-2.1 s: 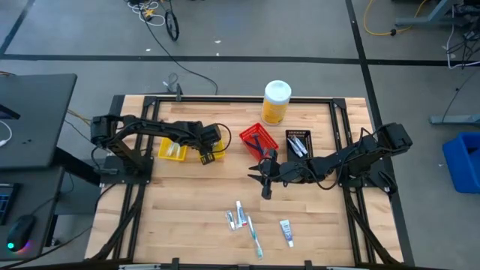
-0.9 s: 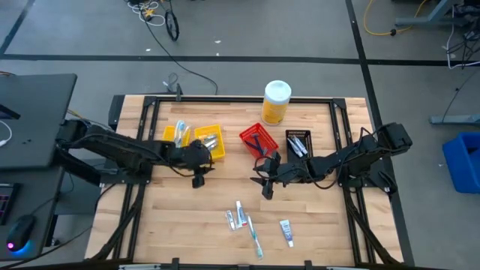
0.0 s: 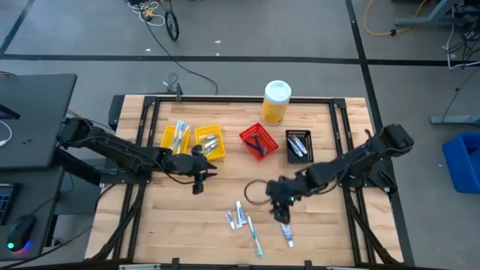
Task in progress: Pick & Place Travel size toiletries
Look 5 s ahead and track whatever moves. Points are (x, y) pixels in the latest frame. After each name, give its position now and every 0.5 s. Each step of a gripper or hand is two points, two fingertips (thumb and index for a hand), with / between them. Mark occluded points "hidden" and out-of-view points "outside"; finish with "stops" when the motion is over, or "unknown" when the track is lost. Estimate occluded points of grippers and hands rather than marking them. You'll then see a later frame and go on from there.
blue and white toothpaste tube: (287, 232) (287, 232) (287, 232) (287, 232) (289, 231) hidden hidden hidden hidden (290, 151) hidden
robot's right gripper: (270, 210)/(271, 203) (285, 238)/(290, 231) (286, 240)/(294, 235) (286, 240)/(293, 235) (288, 234)/(293, 231) (281, 228)/(284, 225) (288, 178)/(291, 176) (293, 150)/(296, 147) (295, 152)/(301, 148) (283, 149)/(290, 143) (261, 164)/(265, 159)

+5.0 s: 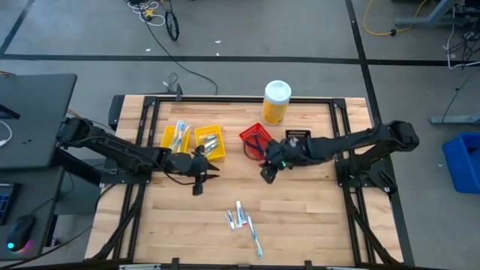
wrapped teal and white toothbrush: (254, 236) (254, 236) (254, 236) (255, 236) (256, 233) (255, 229) (253, 210) (250, 180) (243, 165) (230, 167) (230, 165)
robot's left gripper: (219, 170)/(219, 176) (220, 172)/(220, 178) (222, 173)/(221, 179) (221, 175)/(221, 181) (221, 175)/(221, 181) (221, 175)/(221, 181) (221, 175)/(221, 181) (222, 167)/(222, 173) (225, 164)/(225, 171) (226, 160)/(227, 171) (227, 157)/(228, 168)
robot's right gripper: (261, 164)/(265, 159) (253, 196)/(256, 188) (255, 229)/(259, 223) (253, 238)/(259, 234) (253, 235)/(258, 231) (253, 225)/(253, 225) (253, 212)/(253, 212) (252, 173)/(252, 173) (236, 163)/(236, 163) (228, 166)/(228, 165) (228, 166)/(228, 165)

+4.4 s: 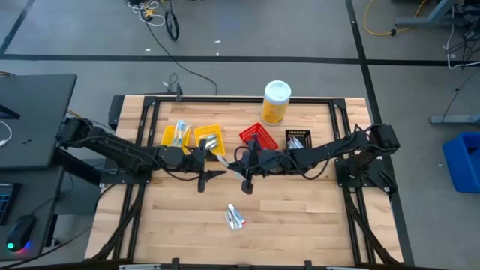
wrapped teal and white toothbrush: (230, 167) (230, 166) (230, 164) (223, 160) (190, 145) (175, 139) stops
robot's left gripper: (226, 161)/(227, 172) (227, 157)/(228, 168) (227, 161)/(227, 164) (226, 158)/(226, 160) (201, 132)/(202, 133) (174, 129)/(176, 130) (172, 134)/(174, 135) (170, 132)/(174, 134) (173, 130)/(178, 133) (201, 139)/(204, 143) (211, 167)/(211, 173)
robot's right gripper: (229, 167)/(229, 166) (228, 166)/(228, 165) (227, 164)/(228, 162) (229, 164)/(231, 157) (232, 163)/(237, 151) (233, 163)/(237, 152) (232, 162)/(236, 152) (232, 162)/(236, 152) (232, 162)/(236, 151) (232, 158)/(236, 148) (232, 167)/(235, 158)

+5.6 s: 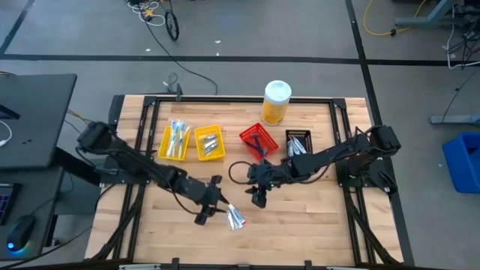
robot's left gripper: (229, 203)/(226, 211) (234, 220)/(229, 228) (235, 216)/(230, 224) (231, 217)/(229, 220) (230, 208)/(229, 211) (224, 164)/(224, 167) (215, 137)/(216, 139) (211, 133)/(213, 135) (212, 138)/(214, 140) stops
robot's right gripper: (246, 191)/(248, 184) (247, 196)/(249, 190) (247, 198)/(248, 193) (247, 198)/(248, 192) (246, 198)/(248, 193) (246, 198)/(247, 193) (247, 198)/(247, 193) (249, 196)/(249, 187) (247, 197)/(248, 185) (244, 201)/(244, 191) (246, 206)/(245, 196)

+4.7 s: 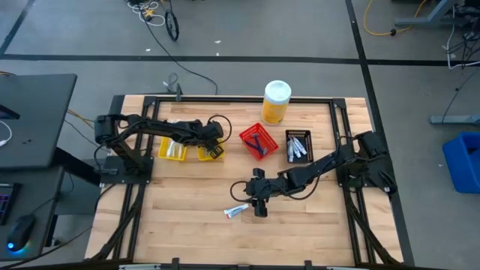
toothpaste tube with red stripe: (235, 211) (235, 211) (235, 211) (235, 211) (235, 211) (235, 211) (236, 210) (246, 197) (265, 172) (279, 160) (294, 148)
robot's left gripper: (212, 138)/(215, 141) (215, 135)/(217, 139) (211, 146)/(213, 151) (212, 154)/(214, 159) (212, 155)/(214, 159) (212, 155)/(214, 159) (212, 155)/(214, 159) (212, 155)/(214, 159) (211, 154)/(213, 158) (210, 150)/(211, 155) (209, 150)/(211, 155)
robot's right gripper: (244, 201)/(244, 192) (245, 207)/(244, 196) (241, 214)/(239, 204) (241, 214)/(239, 205) (242, 213)/(239, 205) (243, 212)/(241, 203) (242, 213)/(241, 207) (244, 207)/(243, 203) (282, 167)/(284, 163) (300, 154)/(303, 151) (298, 154)/(305, 150)

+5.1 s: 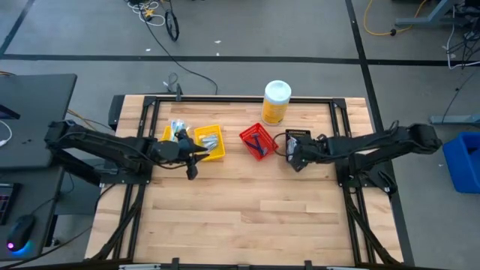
human hand: outside outside outside outside (1, 242)/(7, 237) (3, 235)/(17, 225) (3, 233)/(18, 221) stops
robot's left gripper: (208, 150)/(209, 155) (189, 139)/(191, 144) (185, 138)/(186, 143) (185, 142)/(186, 147) (183, 145)/(184, 150) (187, 152)/(187, 157) (189, 156)/(188, 161) stops
robot's right gripper: (297, 154)/(305, 149) (288, 150)/(290, 143) (294, 151)/(294, 148) (303, 153)/(303, 153) (301, 156)/(301, 156) stops

